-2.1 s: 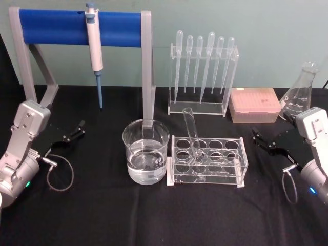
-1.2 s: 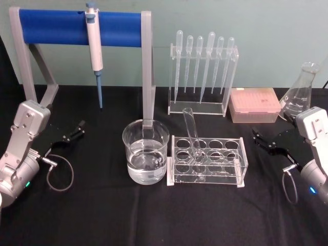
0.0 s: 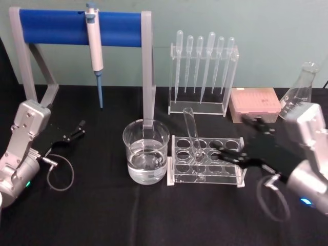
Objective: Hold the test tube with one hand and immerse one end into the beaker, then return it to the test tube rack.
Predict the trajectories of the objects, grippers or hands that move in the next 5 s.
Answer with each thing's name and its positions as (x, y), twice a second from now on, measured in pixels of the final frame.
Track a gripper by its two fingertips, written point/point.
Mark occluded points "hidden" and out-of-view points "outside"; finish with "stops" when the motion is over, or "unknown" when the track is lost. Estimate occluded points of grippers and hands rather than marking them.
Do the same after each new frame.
clear glass test tube: (195, 145) (195, 144) (196, 143) (196, 142) (203, 122) (205, 111) stops
robot's right gripper: (214, 145)/(240, 121) (179, 140)/(202, 116) (175, 134)/(193, 115) (182, 126)/(189, 119) (192, 101)/(199, 96) (194, 92)/(201, 87) stops

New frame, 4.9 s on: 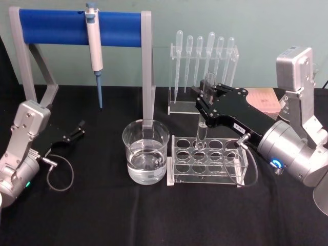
clear glass test tube: (205, 112) (205, 112) (205, 112) (205, 112) (204, 109) (199, 98) (158, 85) (147, 110) (148, 128) (151, 131) (150, 132)
robot's right gripper: (194, 93)/(201, 88) (194, 93)/(201, 88) (194, 93)/(201, 88) (194, 93)/(201, 88) (194, 93)/(201, 88) (186, 78)/(193, 72) (143, 66)/(150, 61) (133, 94)/(140, 89) (135, 112)/(142, 107) (139, 115)/(146, 110) (138, 116)/(145, 111)

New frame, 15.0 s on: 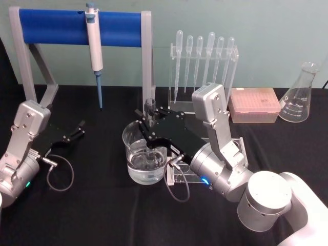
clear glass test tube: (150, 132) (150, 132) (149, 122) (165, 80) (199, 97) (207, 117) (203, 128) (199, 138) (197, 144) stops
robot's right gripper: (138, 115)/(145, 111) (138, 115)/(145, 111) (137, 108)/(145, 103) (149, 52)/(158, 46) (191, 75)/(199, 70) (196, 100)/(204, 95) (192, 111)/(199, 106) (187, 122)/(194, 117) (183, 128)/(193, 121) (199, 138)/(225, 123) (260, 123)/(296, 115)

